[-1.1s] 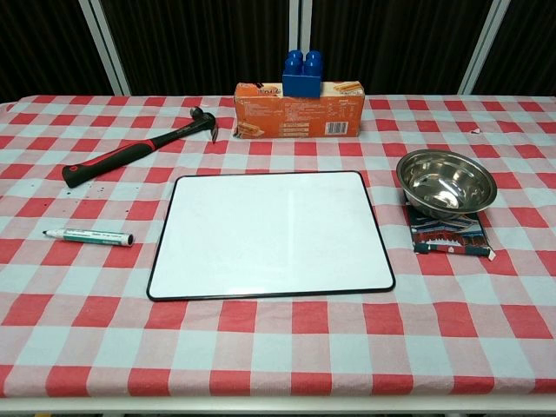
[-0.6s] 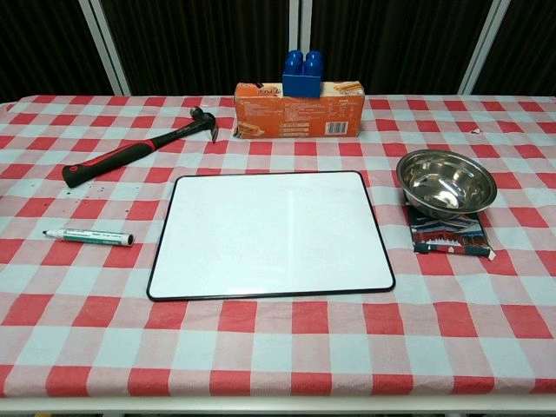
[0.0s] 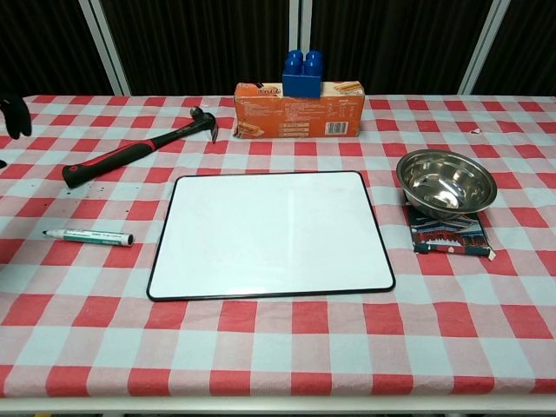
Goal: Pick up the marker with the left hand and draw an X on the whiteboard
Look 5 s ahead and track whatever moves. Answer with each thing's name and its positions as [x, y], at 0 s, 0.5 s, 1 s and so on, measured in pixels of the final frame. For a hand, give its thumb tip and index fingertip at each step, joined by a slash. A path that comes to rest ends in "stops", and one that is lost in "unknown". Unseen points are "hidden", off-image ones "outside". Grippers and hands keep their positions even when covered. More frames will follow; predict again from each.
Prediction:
green and white marker: [89, 237] [89, 237] [89, 237] [89, 238] [91, 232] [130, 190] [198, 173] [220, 191] [245, 187] [244, 182] [234, 194]
silver and black robot hand: [4, 164]/[16, 137] [82, 218]/[86, 195] [97, 241]/[96, 222] [102, 246]/[97, 230] [109, 238]/[99, 223] [141, 187]/[132, 177] [204, 167]/[198, 159] [230, 187]/[223, 179] [256, 182]/[248, 175] [255, 177]/[246, 170] [246, 189]/[237, 182]

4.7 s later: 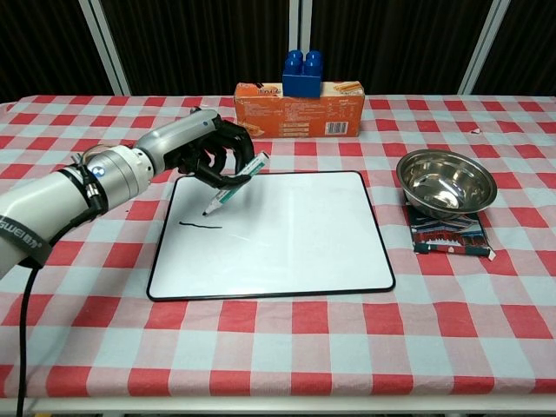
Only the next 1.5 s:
green and white marker: [237, 183] [233, 199] [233, 198] [224, 184]
silver and black robot hand: [248, 178]/[239, 171] [244, 194]/[235, 187] [245, 193]/[236, 186] [237, 179]/[227, 173]

